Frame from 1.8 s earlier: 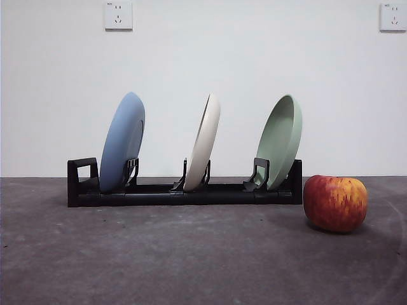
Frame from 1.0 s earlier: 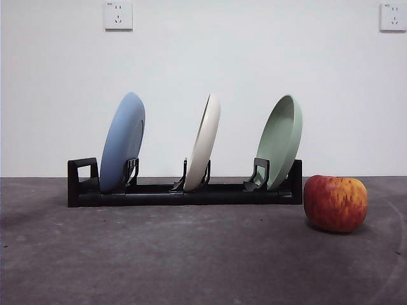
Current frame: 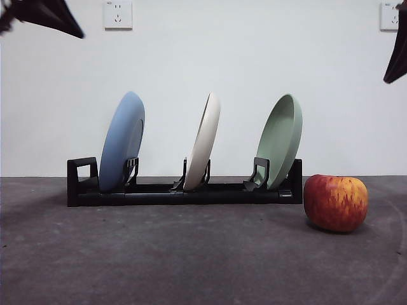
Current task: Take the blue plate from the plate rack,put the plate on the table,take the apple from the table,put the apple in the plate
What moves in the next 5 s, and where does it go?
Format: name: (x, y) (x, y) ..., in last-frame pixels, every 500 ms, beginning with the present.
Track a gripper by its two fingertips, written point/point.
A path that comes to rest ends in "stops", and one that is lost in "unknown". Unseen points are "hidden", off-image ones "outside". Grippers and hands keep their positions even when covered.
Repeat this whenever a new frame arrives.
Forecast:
blue plate: (122, 142) (122, 142) (122, 142) (121, 141) (120, 120) (114, 59) (133, 20) (163, 103) (170, 205) (172, 229) (166, 240)
left gripper: (83, 37)/(95, 0) (117, 94)/(136, 71) (127, 101)/(143, 92) (132, 101)/(144, 103) (127, 78)/(137, 81) outside outside outside (206, 209)/(210, 217) (206, 236)/(210, 242) (218, 114)/(225, 116)
right gripper: (385, 82)/(406, 102) (400, 93)/(406, 111) outside outside outside outside outside outside outside outside (353, 83)/(406, 102)

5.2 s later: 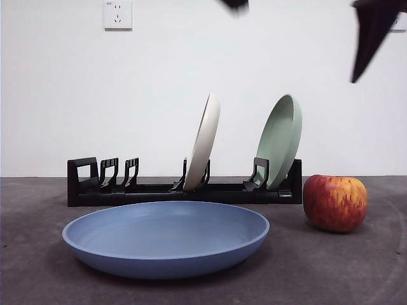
red-yellow apple: (335, 203) (335, 203) (335, 203) (319, 183) (249, 163) (188, 197) (174, 207) (175, 211) stops
right gripper: (353, 83)/(406, 102) (311, 168)/(384, 186) (298, 201)/(365, 214) (287, 186)/(349, 192) (215, 163)/(280, 174) (151, 205)/(220, 209) (134, 206)/(209, 210) (131, 193)/(212, 199) outside outside outside

